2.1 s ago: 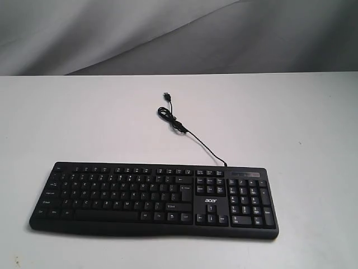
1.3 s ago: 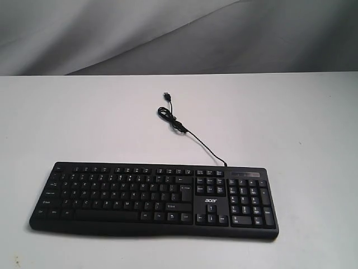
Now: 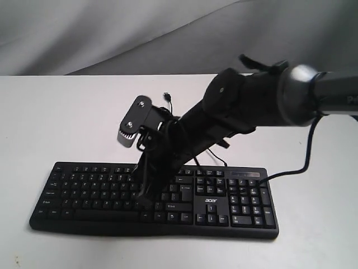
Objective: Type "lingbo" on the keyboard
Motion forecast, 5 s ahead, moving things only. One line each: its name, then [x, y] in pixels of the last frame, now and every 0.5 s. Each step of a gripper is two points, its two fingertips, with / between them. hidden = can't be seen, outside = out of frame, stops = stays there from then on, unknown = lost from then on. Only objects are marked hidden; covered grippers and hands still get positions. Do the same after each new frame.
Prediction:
robot's right gripper: [135, 178]/[135, 178] [136, 187]/[136, 187] [138, 190]/[138, 190] [140, 194]/[140, 194] [140, 197]/[140, 197] [128, 181]/[128, 181] [126, 185]/[126, 185] [127, 185]/[127, 185] [123, 183]/[123, 183] [107, 200]/[107, 200] [109, 202]/[109, 202]

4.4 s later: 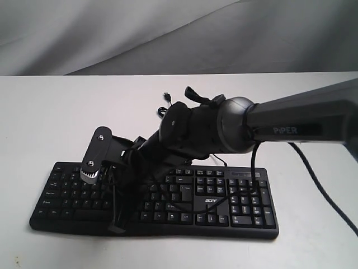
robot's right gripper: [107, 199]/[107, 199] [108, 200]/[108, 200] [111, 207]/[111, 207] [98, 191]/[98, 191] [97, 191]/[97, 191] [99, 195]/[99, 195] [98, 194]/[98, 194] [98, 198]/[98, 198] [101, 206]/[101, 206] [100, 204]/[100, 204] [104, 180]/[104, 180]

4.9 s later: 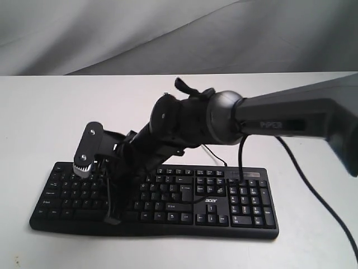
robot's right gripper: [101, 192]/[101, 192] [130, 176]/[130, 176] [134, 181]/[134, 181] [137, 182]/[137, 182] [138, 184]/[138, 184] [138, 186]/[138, 186] [136, 178]/[136, 178] [144, 66]/[144, 66] outside stops

